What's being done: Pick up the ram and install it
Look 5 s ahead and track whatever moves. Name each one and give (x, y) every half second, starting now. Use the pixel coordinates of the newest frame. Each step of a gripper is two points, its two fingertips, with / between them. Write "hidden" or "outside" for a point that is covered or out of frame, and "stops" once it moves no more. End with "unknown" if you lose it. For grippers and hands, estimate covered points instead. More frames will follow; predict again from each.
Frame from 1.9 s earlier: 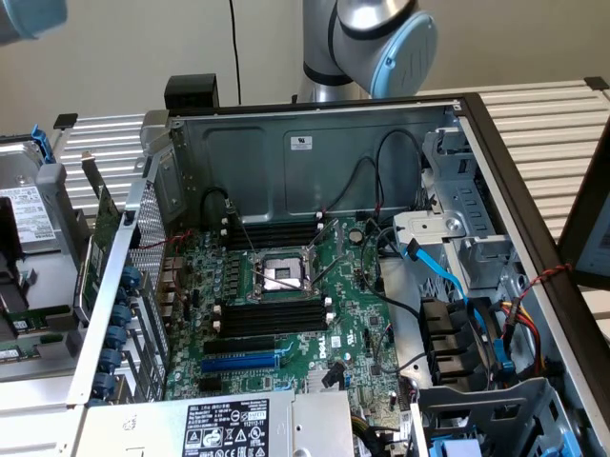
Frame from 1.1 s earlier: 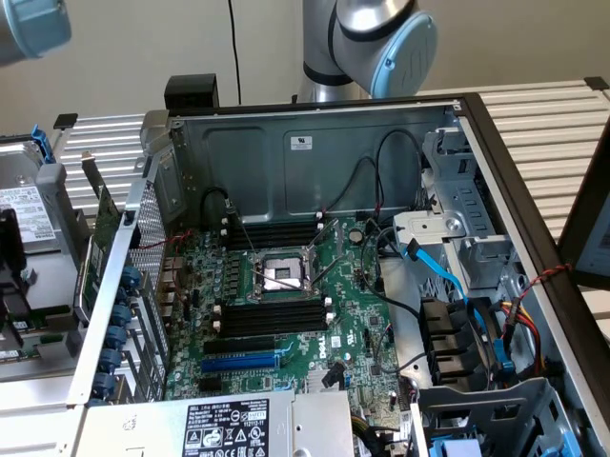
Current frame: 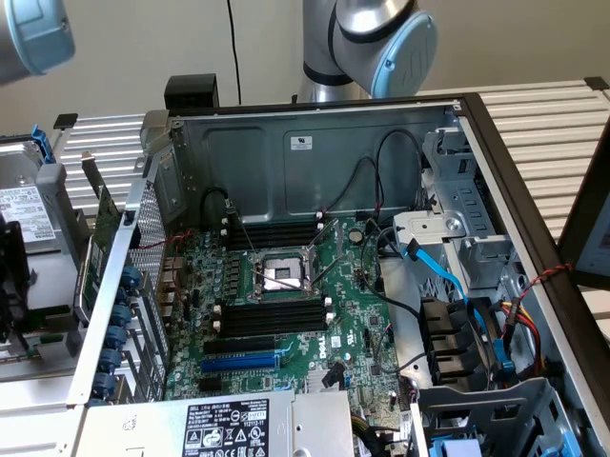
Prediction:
green RAM stick: (9, 351) (6, 347) (3, 343) (2, 334) (1, 321) (0, 306) (0, 287) (0, 268) (0, 249) (0, 229) (0, 207)
black two-finger gripper: (25, 349)/(27, 345) (23, 344)/(25, 340) (21, 339)/(23, 334) (17, 330)/(18, 325) (8, 315)/(10, 310) (1, 303)/(3, 298) outside outside outside outside outside

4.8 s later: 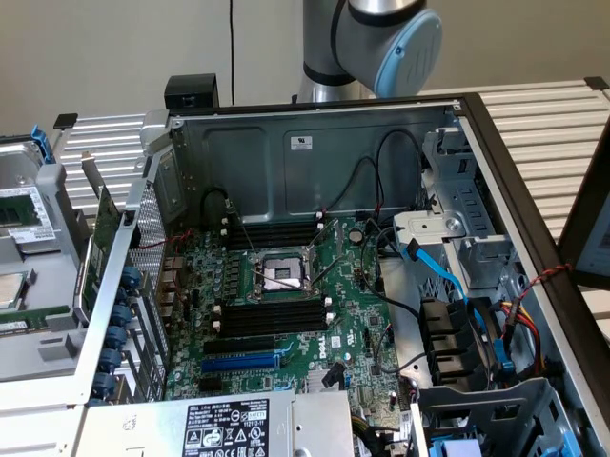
green RAM stick: (0, 216) (0, 193) (0, 170) (2, 157) (13, 149) (35, 145) (57, 142) (78, 140) (102, 138) (126, 136) (150, 134)
black two-finger gripper: outside outside outside outside (24, 145)/(26, 141) (47, 140)/(50, 136) (70, 137)/(73, 133) (94, 135)/(96, 131) (119, 132)/(121, 129) (144, 130)/(146, 126) (168, 129)/(170, 125)

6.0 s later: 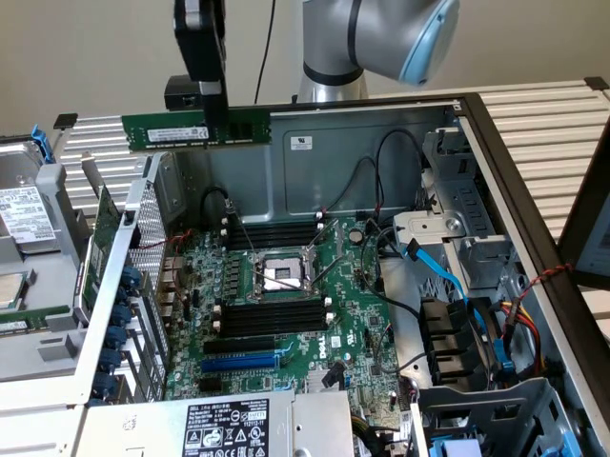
green RAM stick: (197, 129) (222, 127) (238, 129) (250, 131) (258, 134) (267, 141) (269, 149) (270, 157) (270, 163) (269, 171) (268, 179)
black two-finger gripper: (217, 126)/(218, 122) (242, 123)/(243, 119) (258, 126)/(259, 122) (270, 128)/(270, 124) (277, 130)/(277, 127) (286, 138)/(286, 134) (288, 146)/(288, 142) (289, 154)/(289, 150) (289, 161)/(289, 157) (288, 168)/(288, 165) (287, 176)/(287, 173)

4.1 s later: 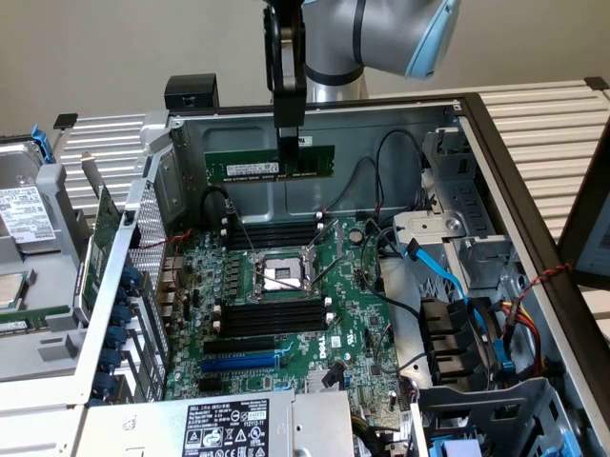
green RAM stick: (270, 165) (269, 173) (268, 181) (267, 189) (267, 194) (269, 197) (270, 200) (270, 205) (271, 211) (272, 219) (272, 226)
black two-finger gripper: (289, 162)/(289, 158) (288, 170)/(288, 166) (287, 178)/(287, 174) (285, 186)/(285, 182) (285, 191)/(285, 187) (285, 194)/(285, 191) (286, 198)/(286, 194) (287, 202)/(287, 198) (287, 208)/(287, 204) (288, 216)/(288, 212) (288, 223)/(288, 219)

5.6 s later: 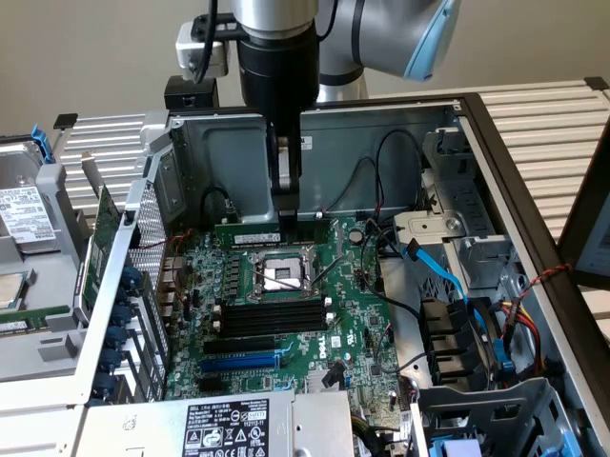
green RAM stick: (273, 235) (273, 243) (274, 249) (274, 254) (275, 259) (275, 264) (275, 270) (275, 276) (274, 282) (273, 286) (273, 289)
black two-finger gripper: (288, 232)/(288, 228) (289, 240)/(289, 237) (289, 247)/(289, 243) (289, 251)/(289, 248) (289, 256)/(289, 253) (289, 262)/(289, 258) (290, 267)/(290, 263) (289, 274)/(289, 270) (289, 280)/(289, 276) (288, 284)/(288, 280) (287, 288)/(287, 284)

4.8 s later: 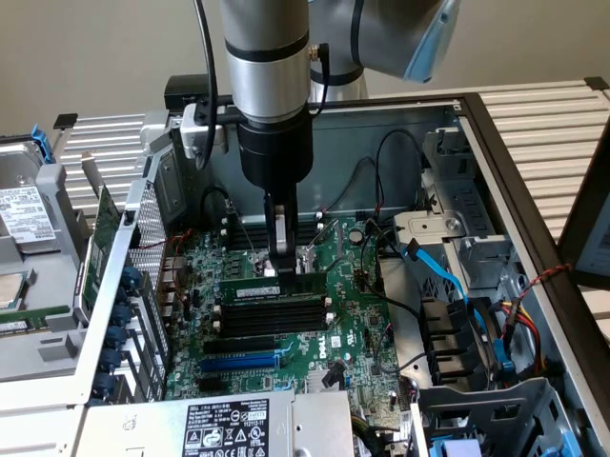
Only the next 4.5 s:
green RAM stick: (273, 288) (273, 291) (273, 293) (273, 296) (273, 298) (273, 301) (272, 303) (272, 304) stops
black two-finger gripper: (287, 287)/(287, 283) (287, 289)/(287, 285) (287, 291)/(287, 288) (287, 294)/(287, 290) (287, 296)/(287, 293) (287, 299)/(287, 295) (287, 301)/(287, 297) (287, 303)/(287, 299) stops

